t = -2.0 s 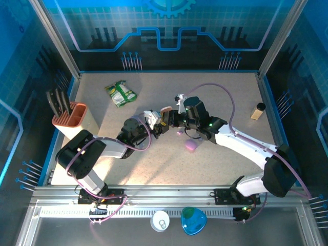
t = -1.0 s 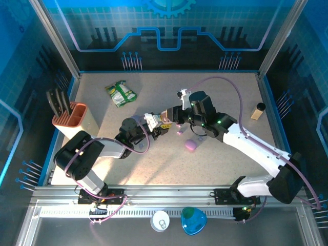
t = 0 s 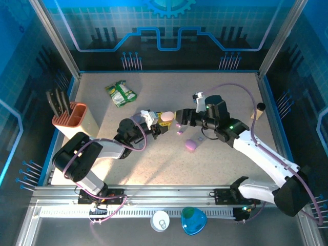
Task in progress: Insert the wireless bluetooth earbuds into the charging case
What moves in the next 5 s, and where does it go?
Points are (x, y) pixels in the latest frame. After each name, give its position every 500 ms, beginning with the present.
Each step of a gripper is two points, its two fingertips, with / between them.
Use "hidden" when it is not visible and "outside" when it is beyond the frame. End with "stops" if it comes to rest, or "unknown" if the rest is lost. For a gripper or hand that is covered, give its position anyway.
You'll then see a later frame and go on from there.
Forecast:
pink charging case: (167, 116) (168, 116) (174, 116) (185, 116) (187, 115) (186, 115) (186, 115) hidden hidden hidden hidden
robot's left gripper: (168, 116)/(171, 121) (170, 116)/(173, 121) (168, 112)/(174, 124) (162, 117)/(171, 133) (161, 121)/(170, 137) (158, 120)/(169, 132) (148, 115)/(161, 122) (148, 115)/(161, 122) (148, 115)/(161, 122) (149, 117)/(161, 126) (161, 128)/(164, 141)
robot's right gripper: (176, 114)/(185, 113) (170, 115)/(173, 118) (172, 116)/(173, 118) (191, 114)/(193, 116) (186, 111)/(189, 114) (186, 109)/(199, 110) (186, 146)/(196, 135) (189, 151)/(196, 142) (192, 151)/(196, 145) (189, 146)/(192, 141) (183, 146)/(184, 140)

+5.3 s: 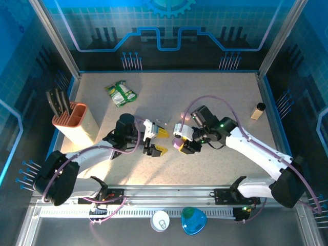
purple charging case: (178, 142) (174, 142) (171, 142) (171, 142) (171, 143) (172, 143) (172, 142) (171, 137) (166, 128) (164, 124) (164, 125)
robot's left gripper: (169, 137)/(168, 150) (172, 141)/(171, 151) (173, 142)/(172, 150) (173, 142)/(171, 151) (172, 144)/(171, 150) (173, 143)/(172, 149) (173, 142)/(172, 148) (170, 138)/(169, 143) (165, 127)/(166, 133) stops
robot's right gripper: (181, 149)/(182, 143) (176, 150)/(176, 144) (175, 150)/(175, 144) (174, 150)/(175, 144) (175, 151)/(175, 144) (175, 149)/(178, 136) (178, 141)/(183, 127) (179, 140)/(185, 125) (194, 120)/(204, 119) (183, 133)/(189, 136) (178, 134)/(182, 136)

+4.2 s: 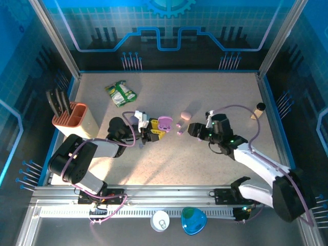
purple charging case: (165, 124) (164, 125) (164, 125) (163, 126) (163, 125) (163, 125) (163, 125) (163, 126) (164, 129) stops
purple earbud: (180, 133) hidden hidden hidden hidden hidden hidden hidden hidden (169, 133) (167, 134)
robot's left gripper: (165, 126)/(165, 132) (164, 127)/(165, 133) (164, 127)/(164, 133) (164, 127)/(164, 133) (164, 127)/(164, 133) (163, 127)/(164, 133) (163, 127)/(164, 133) (163, 128)/(164, 134) (165, 131)/(165, 137) stops
robot's right gripper: (190, 127)/(199, 129) (181, 135)/(186, 139) (178, 133)/(182, 136) (177, 131)/(181, 135) (178, 126)/(182, 129) (178, 128)/(182, 130) (179, 129)/(181, 130) (188, 128)/(190, 128) (186, 125)/(188, 124) (170, 132)/(172, 130) (168, 133)/(170, 131)

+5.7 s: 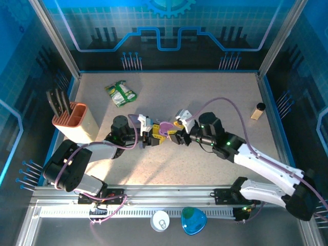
purple charging case: (166, 129) (165, 129) (163, 128) (163, 128) (162, 128) (162, 129) (162, 129) (162, 127) (161, 124) (160, 121) (159, 121)
purple earbud: (165, 134) (168, 132) (166, 131) (166, 131) (166, 131) (166, 132) (166, 132) (165, 130) (164, 127) (163, 125) hidden
robot's left gripper: (165, 131)/(166, 137) (165, 130)/(165, 136) (164, 129)/(164, 135) (163, 130)/(163, 136) (163, 130)/(163, 136) (163, 130)/(163, 136) (163, 130)/(163, 136) (163, 131)/(163, 136) (163, 130)/(163, 136) (159, 123)/(161, 128) (157, 121)/(160, 126)
robot's right gripper: (169, 132)/(175, 124) (185, 118)/(192, 116) (173, 117)/(182, 116) (170, 122)/(178, 120) (170, 124)/(177, 123) (173, 127)/(179, 126) (177, 128)/(180, 128) (183, 126)/(186, 126) (192, 127)/(194, 128) (187, 122)/(189, 122) (164, 120)/(167, 120)

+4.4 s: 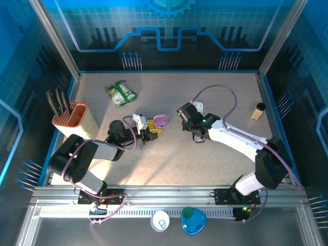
robot's right gripper: (190, 122)/(193, 122) (169, 122)/(171, 121) (156, 121)/(159, 121) (156, 122)/(158, 121) (155, 122)/(160, 121) (160, 116)/(170, 114) (162, 117)/(165, 117) (158, 121)/(159, 121) (157, 119)/(160, 119) (156, 107)/(159, 106) (158, 113)/(160, 113)

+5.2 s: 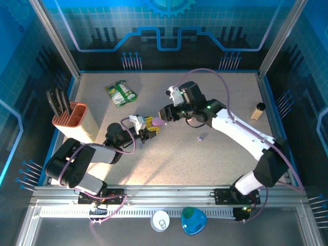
purple charging case: (158, 121) (158, 116) (158, 116) (157, 114) (175, 116) (188, 122) (201, 127) (208, 130) hidden hidden hidden
robot's left gripper: (157, 121)/(160, 126) (158, 115)/(160, 121) (158, 114)/(161, 120) (158, 112)/(161, 119) (156, 112)/(164, 129) (161, 122)/(166, 140) (158, 119)/(166, 136) (135, 109)/(151, 113) (123, 114)/(138, 108) (127, 119)/(144, 117) (130, 120)/(142, 121)
robot's right gripper: (161, 114)/(166, 112) (163, 116)/(170, 117) (159, 115)/(162, 117) (159, 113)/(160, 115) (178, 114)/(180, 116) (206, 124)/(209, 127) (207, 126)/(215, 132) (185, 119)/(198, 118) (169, 126)/(181, 120) stops

